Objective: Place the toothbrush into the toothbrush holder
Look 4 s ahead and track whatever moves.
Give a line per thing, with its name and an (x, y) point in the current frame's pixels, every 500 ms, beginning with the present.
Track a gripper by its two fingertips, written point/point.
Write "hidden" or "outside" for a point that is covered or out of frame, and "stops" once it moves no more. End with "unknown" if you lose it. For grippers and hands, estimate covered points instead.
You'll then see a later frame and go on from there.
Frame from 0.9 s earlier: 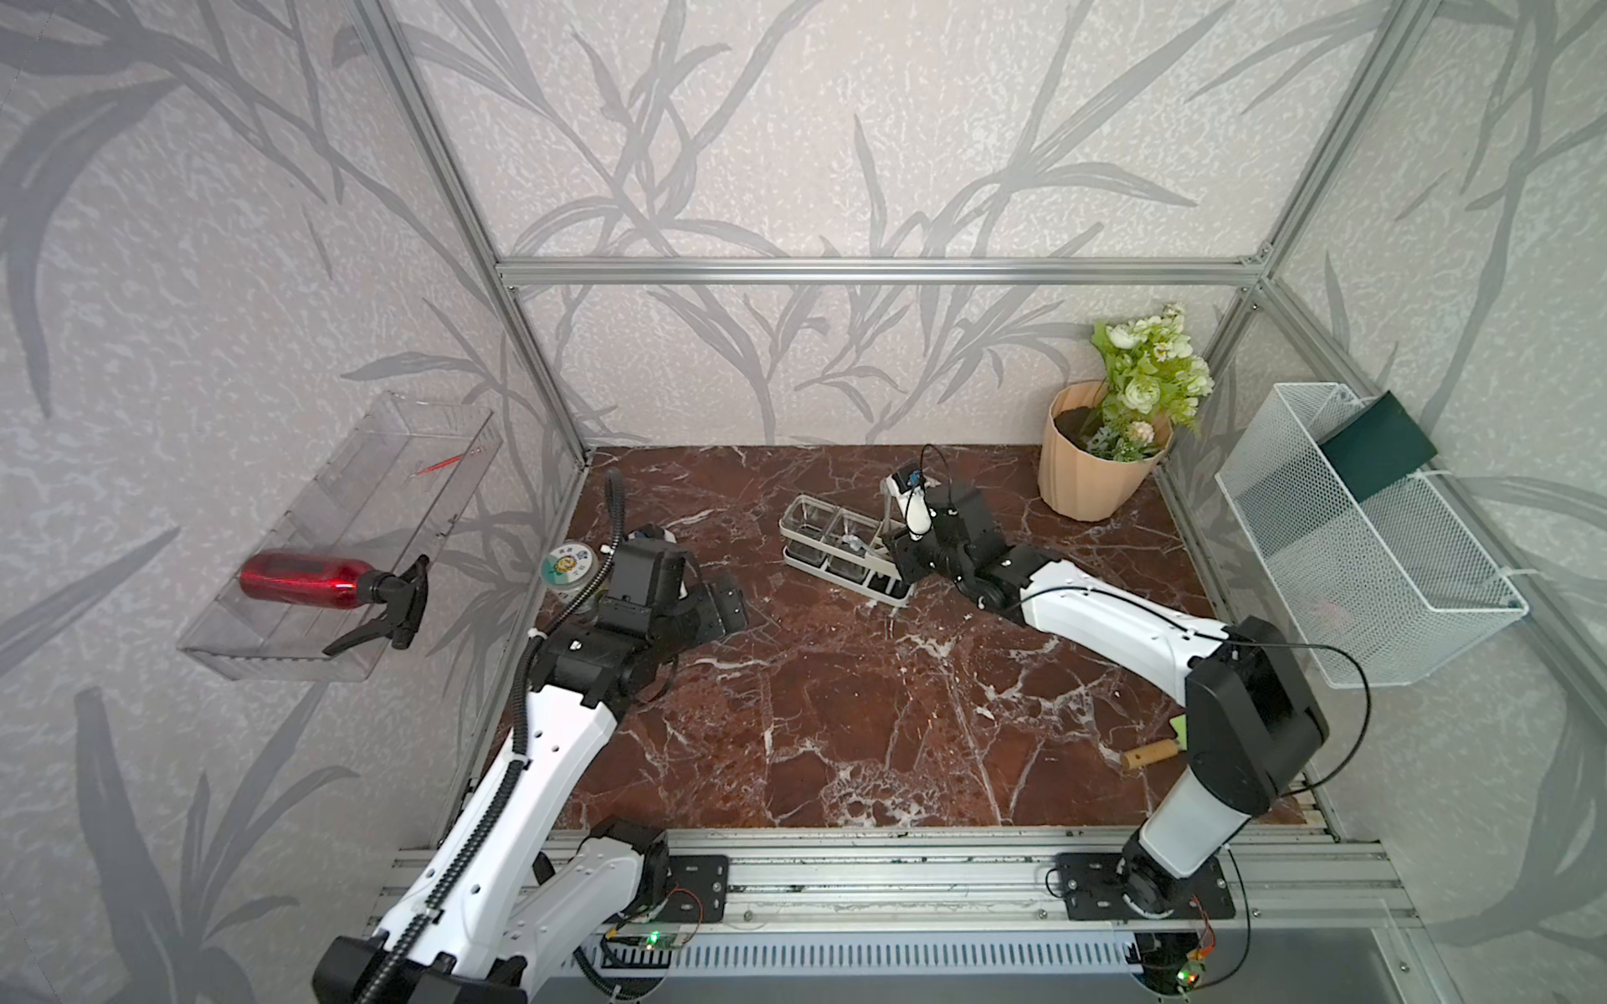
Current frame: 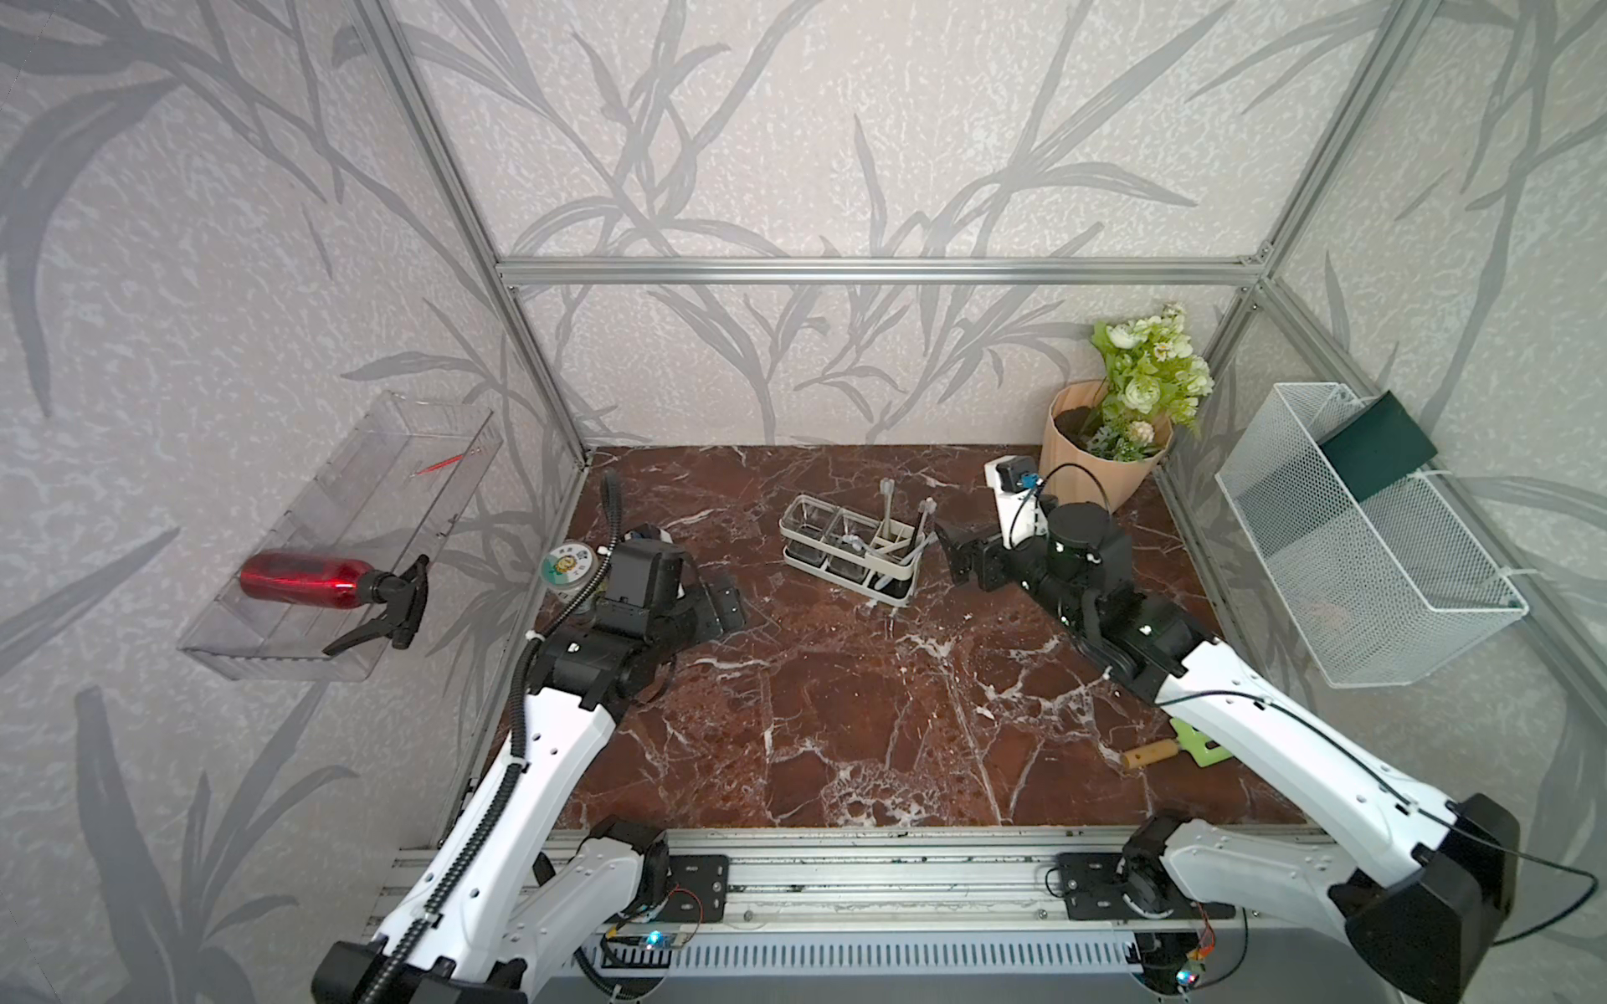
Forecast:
robot's left gripper: (671, 619)/(734, 593) (640, 625)/(705, 594) (609, 616)/(676, 584) (611, 601)/(679, 578) (597, 607)/(662, 582) (610, 607)/(671, 589) stops
robot's right gripper: (938, 524)/(999, 498) (1028, 556)/(1097, 549) (1076, 572)/(1143, 581) (1069, 559)/(1134, 563) (1060, 574)/(1123, 577) (1038, 580)/(1098, 577) stops

